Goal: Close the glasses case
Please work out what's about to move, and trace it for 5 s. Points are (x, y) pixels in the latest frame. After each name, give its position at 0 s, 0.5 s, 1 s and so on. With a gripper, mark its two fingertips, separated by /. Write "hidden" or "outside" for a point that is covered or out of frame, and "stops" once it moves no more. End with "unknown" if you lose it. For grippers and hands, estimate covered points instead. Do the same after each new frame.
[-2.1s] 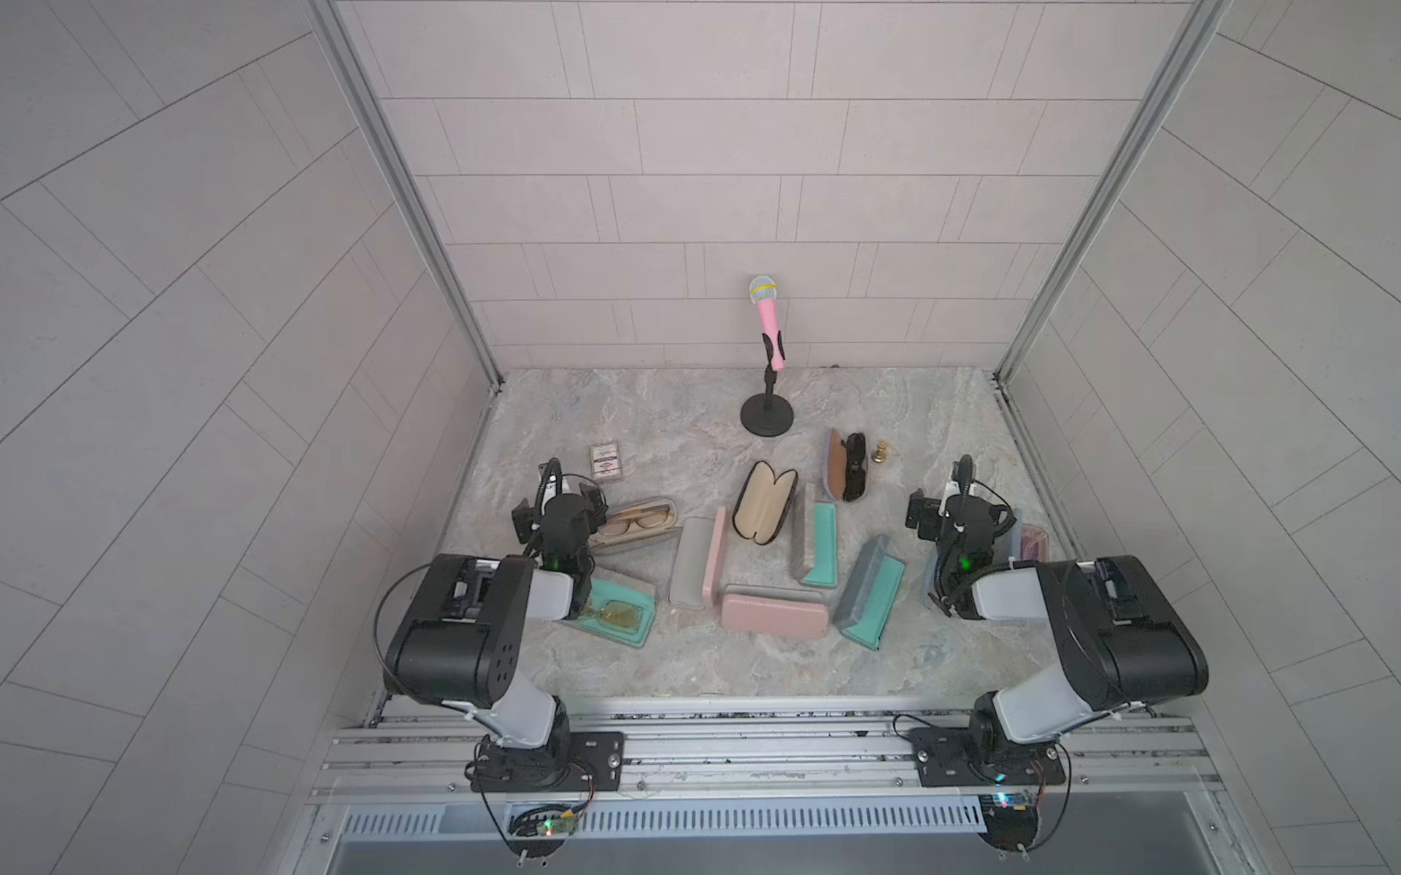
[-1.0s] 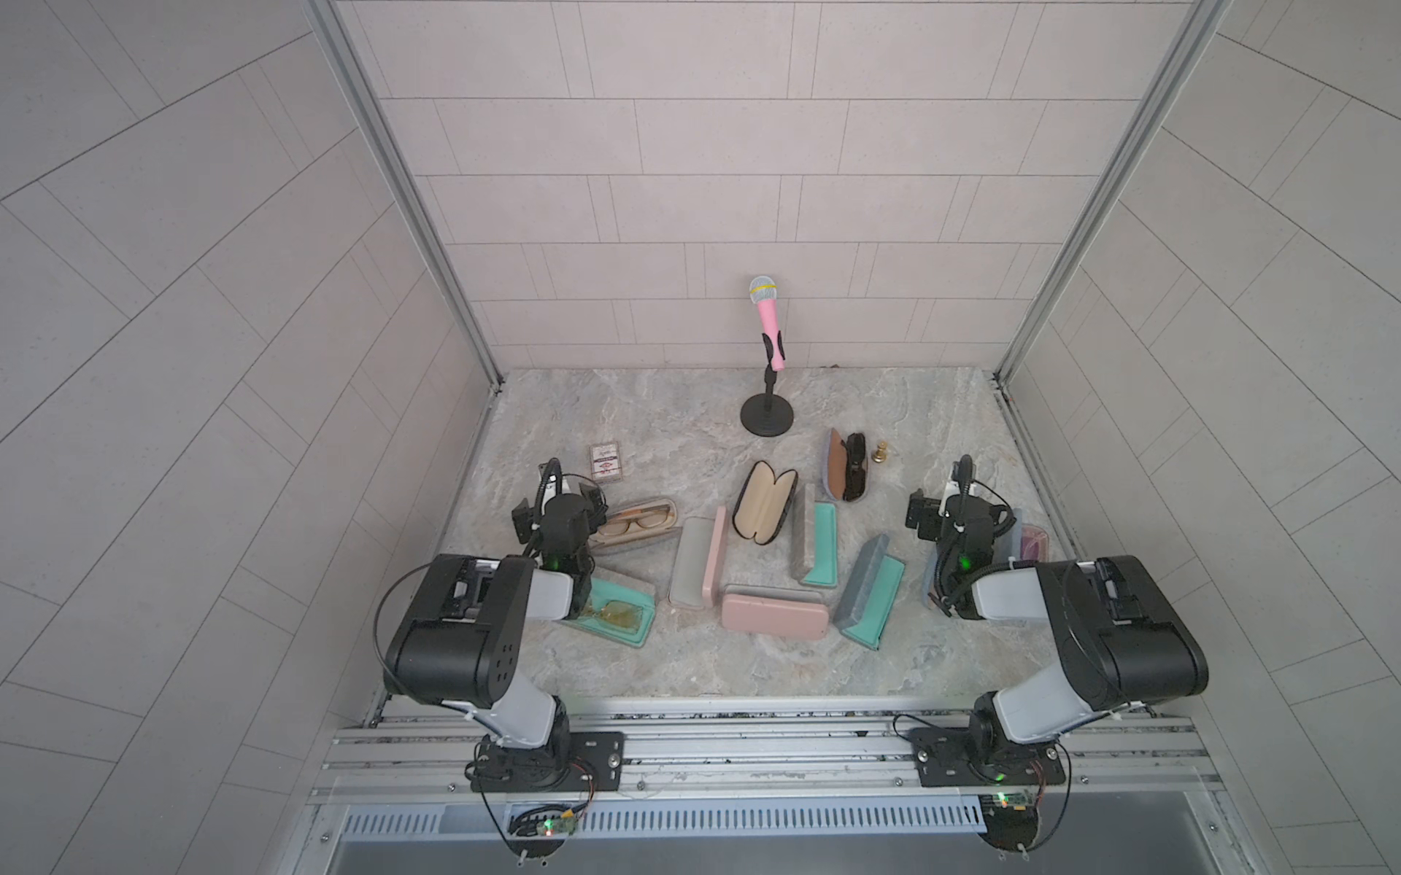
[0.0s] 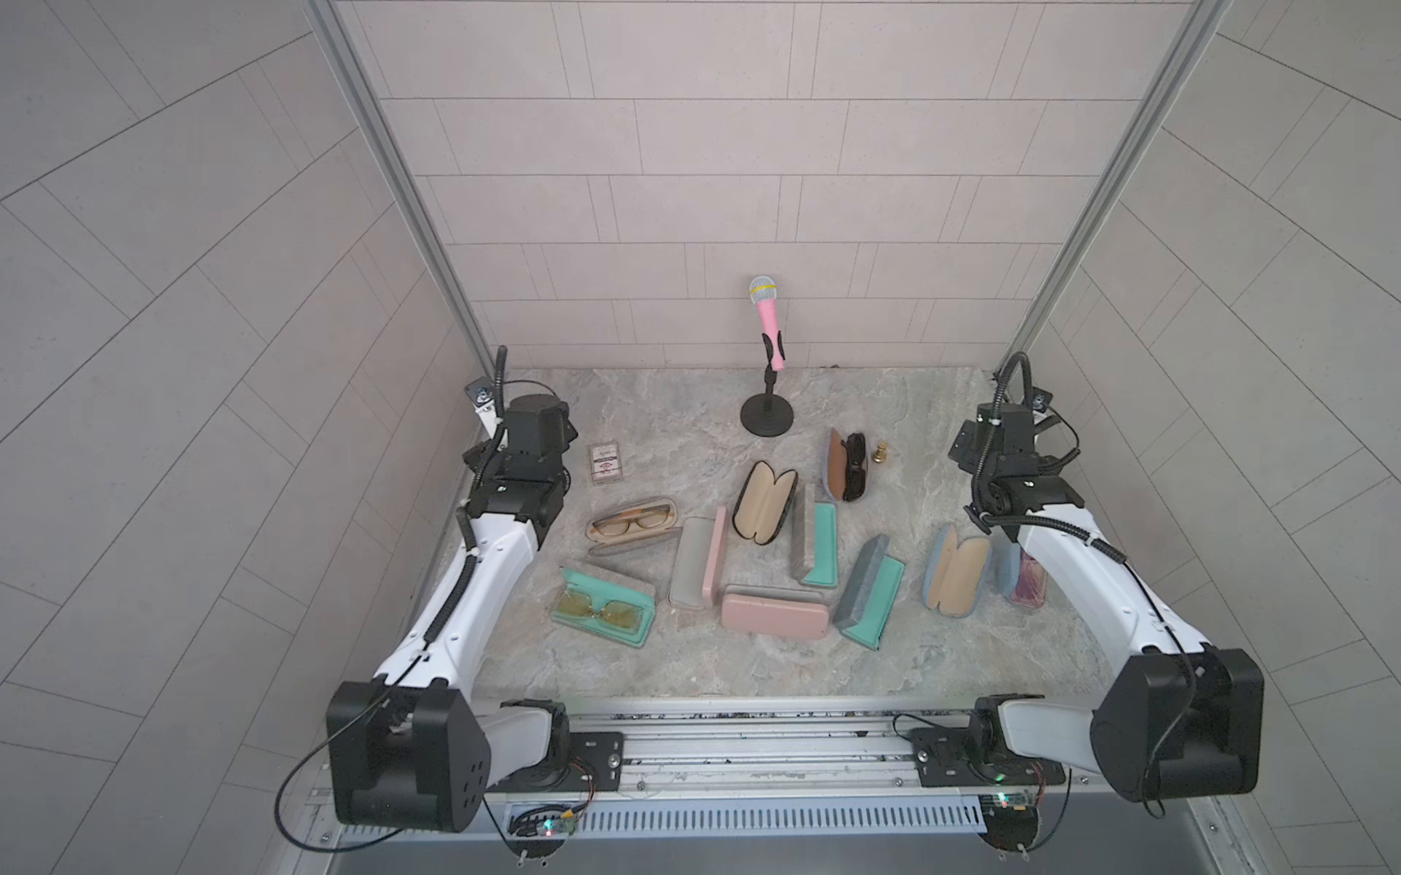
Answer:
left gripper: (473, 457)/(569, 433) (556, 481)/(626, 455) (624, 482)/(691, 465) (650, 478)/(714, 466) (655, 477)/(718, 466) stops
right gripper: (957, 446)/(1044, 470) (904, 464)/(983, 475) (852, 463)/(919, 469) (828, 462)/(891, 468) (823, 463)/(887, 472) (822, 460)/(885, 469) (821, 456)/(883, 465) (819, 455)/(879, 464) (817, 455)/(874, 464) (823, 453)/(870, 461) (831, 450)/(865, 457)

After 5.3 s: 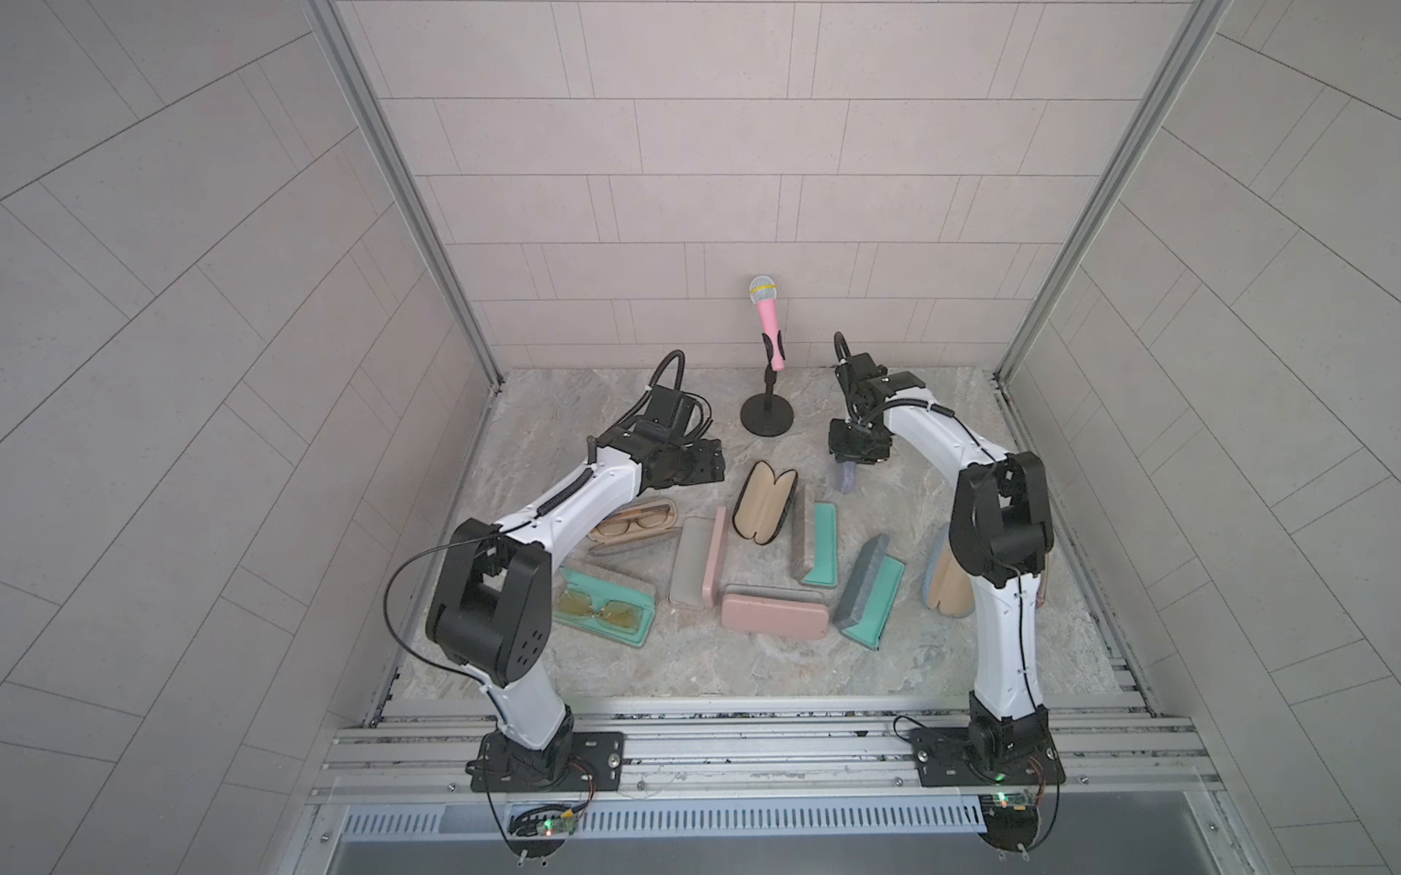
lavender case with dark sunglasses: (847, 457) (901, 455) (948, 458) (964, 466) stops
black case with tan lining: (764, 501) (764, 501) (764, 501) (764, 501) (764, 501) (764, 501) (764, 500) (764, 499) (764, 497) (757, 487) (745, 472)
left gripper: (663, 475)/(722, 464) (663, 475)/(722, 464) (664, 477)/(721, 467) (667, 478)/(722, 468) (668, 477)/(722, 466) (686, 482)/(734, 475) (706, 486)/(743, 482) (718, 486)/(746, 482) (731, 486)/(748, 483) (729, 478)/(742, 476) (718, 466)/(731, 464)
right gripper: (836, 448)/(862, 455) (887, 450)/(916, 458) (932, 455)/(962, 464) (947, 463)/(978, 474) (945, 465)/(986, 481) (910, 479)/(959, 498) (888, 492)/(937, 508) (886, 495)/(933, 510) (885, 498)/(930, 511) (860, 488)/(901, 499) (820, 469)/(855, 479)

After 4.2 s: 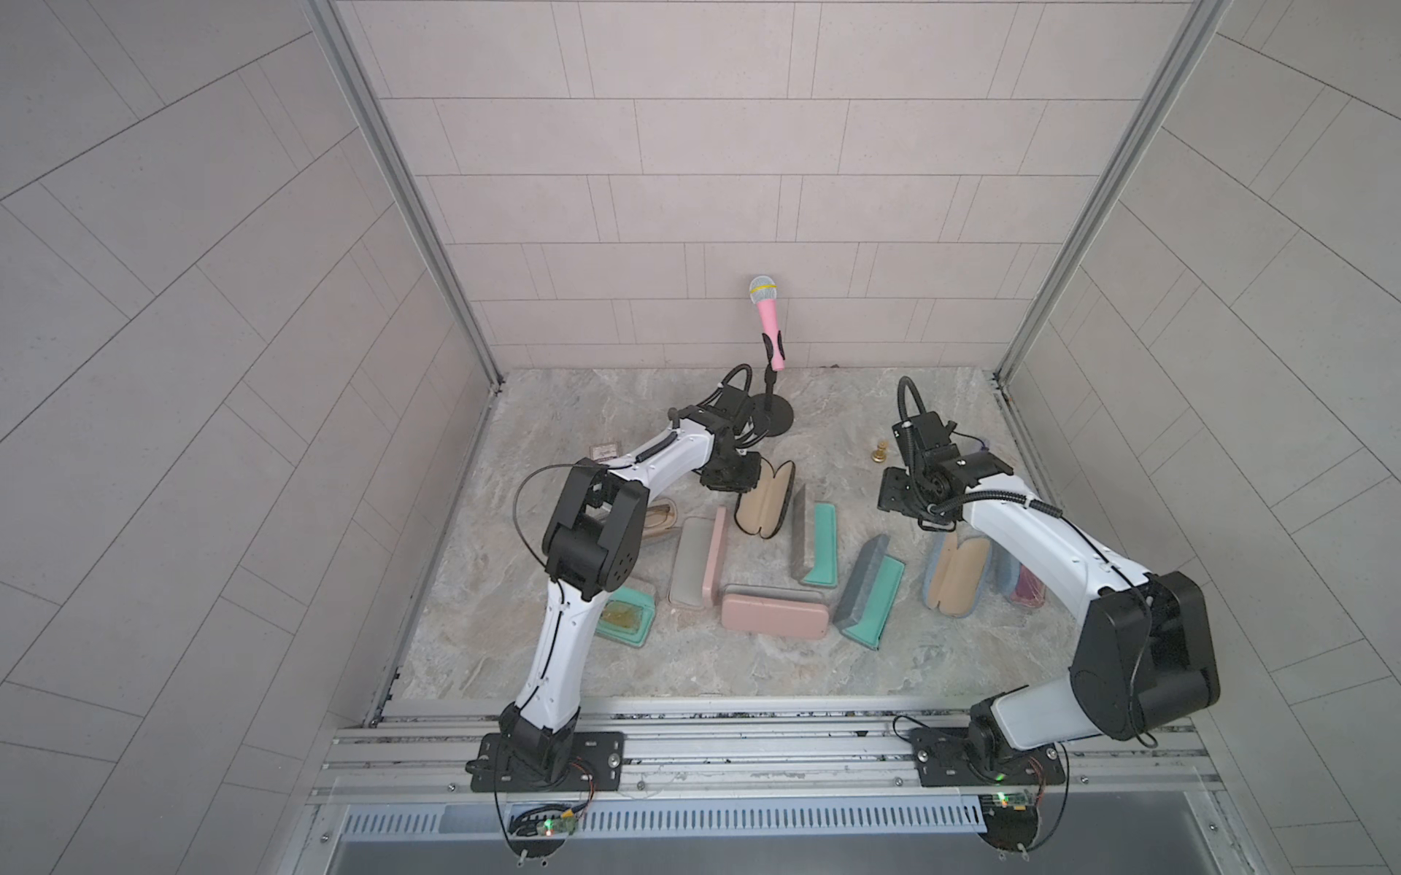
black case with tan lining: (764, 497) (752, 481) (740, 466) stops
left gripper: (736, 486)/(749, 483) (725, 474)/(738, 471) (714, 462)/(727, 459) (709, 464)/(723, 459) (687, 466)/(703, 459) (694, 470)/(708, 465) (701, 475)/(715, 471) (709, 477)/(722, 472) stops
right gripper: (884, 499)/(928, 512) (844, 480)/(882, 491) (803, 462)/(836, 470) (780, 460)/(807, 467) (773, 466)/(792, 470) (767, 466)/(786, 469) (761, 467)/(779, 469) (756, 469)/(773, 471) stops

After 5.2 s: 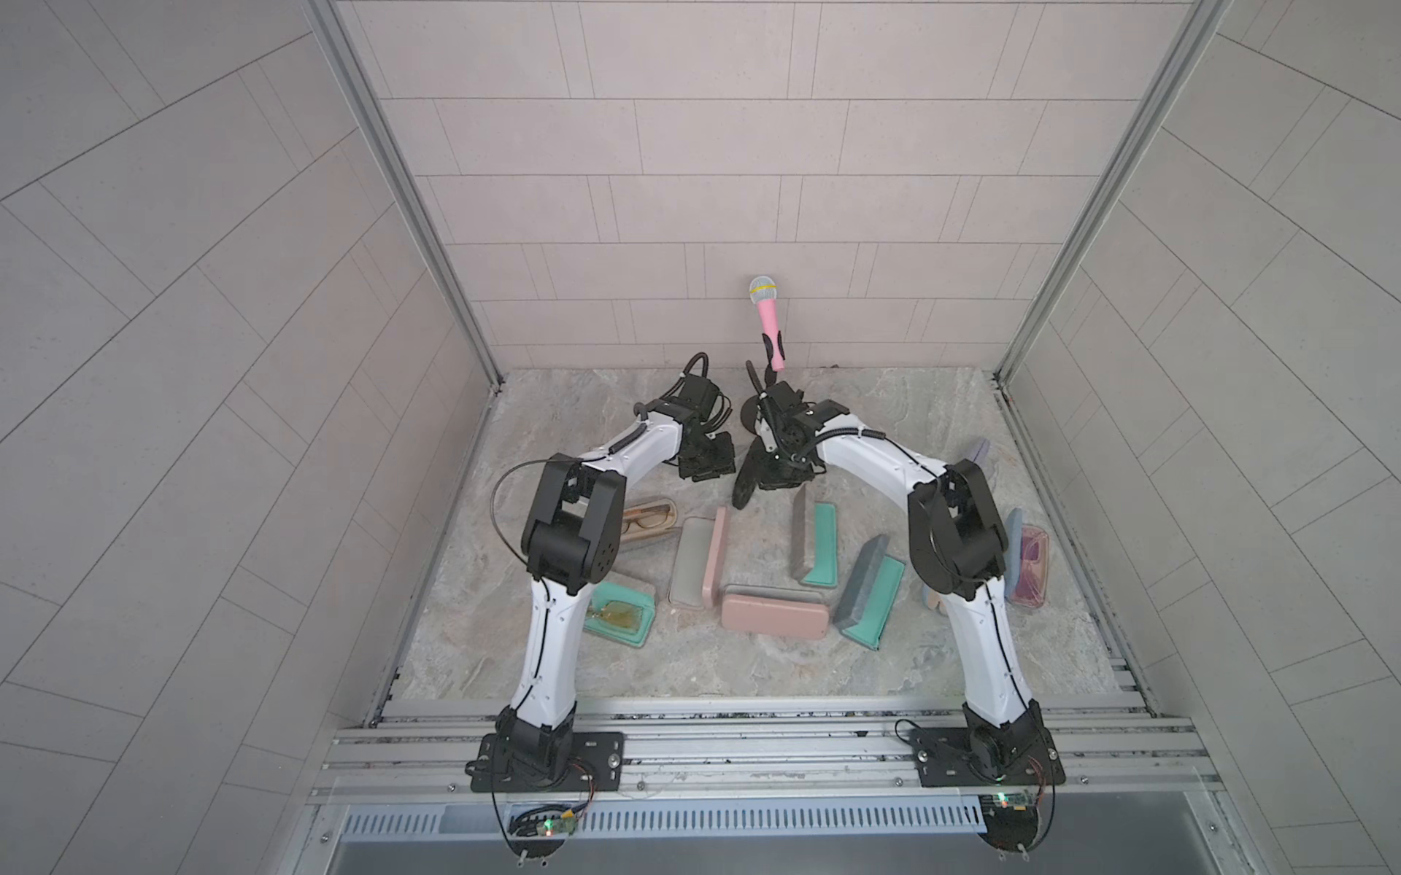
black case with tan lining: (751, 470) (750, 470) (749, 470) (699, 452) (617, 421) (553, 458) (536, 495) stops
grey case with teal lining: (814, 538) (814, 538) (814, 538) (814, 538) (814, 538) (814, 538) (814, 538) (814, 538) (816, 538) (811, 521) (790, 494)
left gripper: (716, 470)/(731, 466) (721, 471)/(747, 468) (727, 472)/(762, 470) (683, 455)/(718, 451) (606, 427)/(633, 420) (543, 462)/(570, 450) (521, 495)/(553, 479) (514, 491)/(558, 471) (521, 486)/(574, 463) (551, 491)/(606, 466) (577, 499)/(631, 473)
right gripper: (760, 481)/(777, 483) (778, 486)/(794, 490) (796, 490)/(812, 496) (805, 492)/(820, 499) (807, 490)/(822, 499) (805, 493)/(820, 500) (802, 496)/(817, 502) (798, 504)/(814, 511) (796, 521)/(813, 526) (789, 520)/(804, 522) (766, 492)/(781, 494)

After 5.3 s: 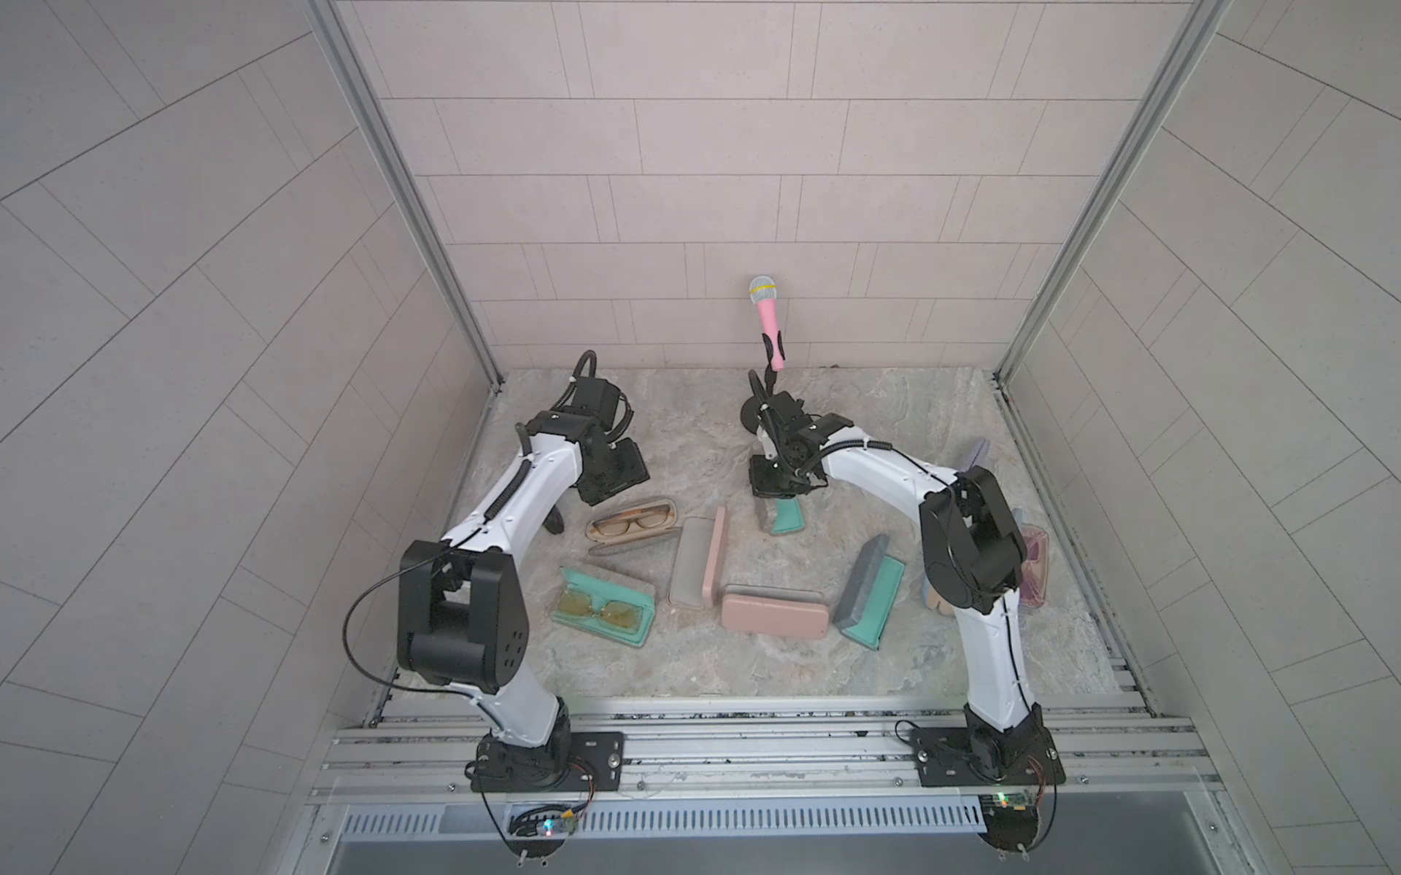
grey case with teal lining: (777, 490) (779, 490) (779, 490) (779, 490) (779, 490) (776, 493) (775, 494) (775, 494) (775, 494) (794, 488) (817, 480)
left gripper: (591, 499)/(646, 475) (622, 477)/(674, 459) (706, 477)/(751, 467) (729, 487)/(771, 481) (733, 485)/(775, 478) (745, 491)/(787, 485) (700, 483)/(751, 472) (626, 471)/(691, 451) (593, 496)/(662, 465) stops
right gripper: (755, 486)/(771, 488) (757, 479)/(779, 483) (825, 478)/(842, 484) (814, 499)/(829, 503) (802, 499)/(817, 501) (796, 499)/(812, 501) (780, 502)/(808, 501) (758, 506)/(805, 501) (750, 509)/(804, 501) (770, 502)/(821, 495) (797, 491)/(843, 487)

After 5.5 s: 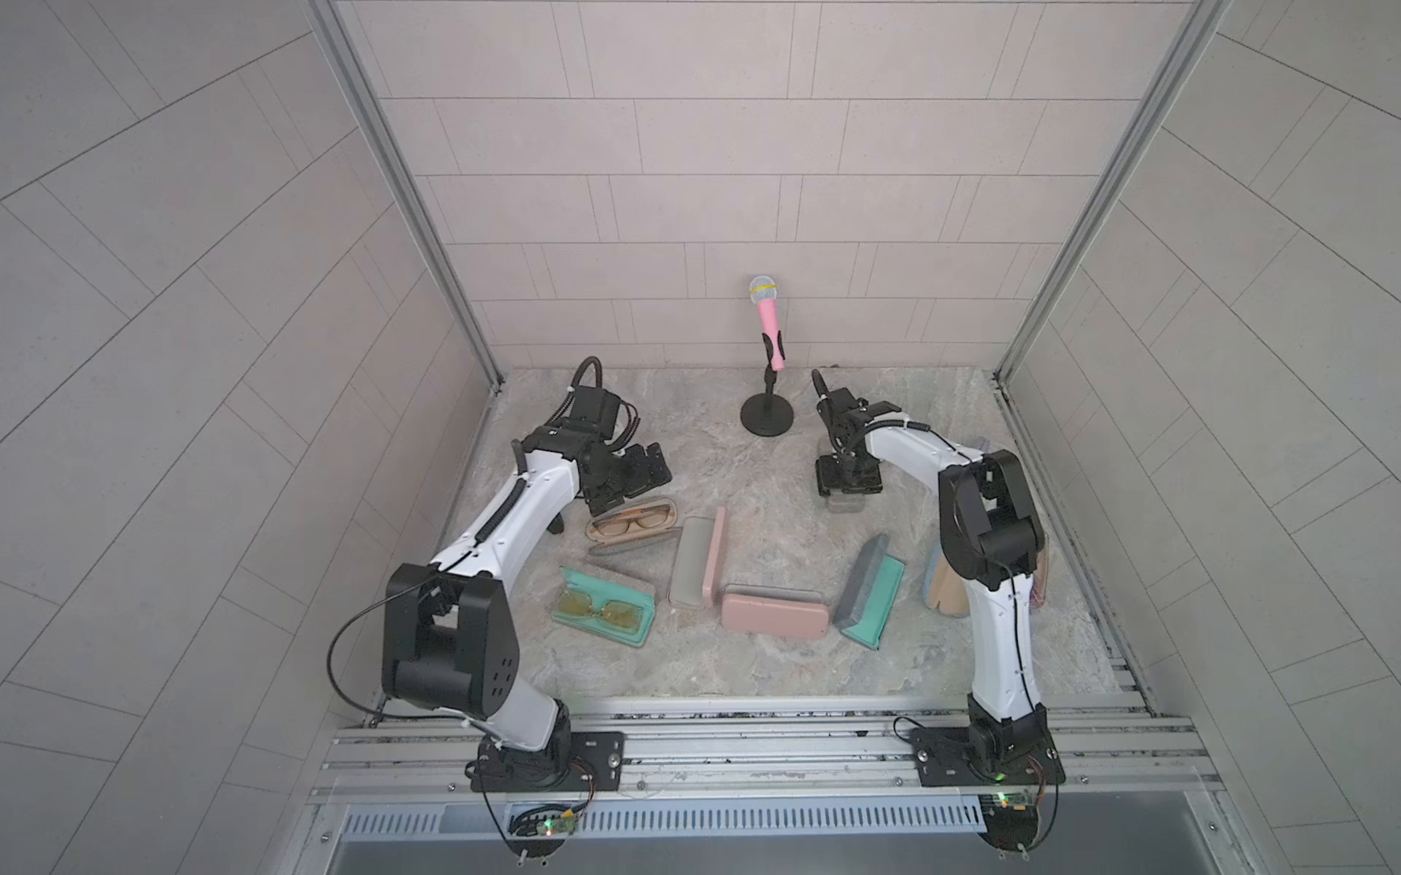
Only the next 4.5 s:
pink case with grey lining: (698, 558) (698, 558) (698, 558) (697, 558) (712, 534) (737, 500) stops
left gripper: (600, 503)/(665, 472) (628, 509)/(689, 488) (673, 523)/(724, 518) (694, 539)/(725, 538) (718, 520)/(737, 520) (744, 489)/(763, 489) (750, 487)/(771, 486) (730, 476)/(753, 472) (701, 474)/(722, 467) (687, 505)/(705, 499)
right gripper: (823, 481)/(865, 479) (817, 483)/(875, 481) (820, 490)/(880, 486) (823, 500)/(884, 495) (823, 500)/(884, 497) (823, 499)/(884, 497) (823, 500)/(884, 497) (821, 506)/(871, 502) (813, 510)/(846, 508) (790, 503)/(814, 503)

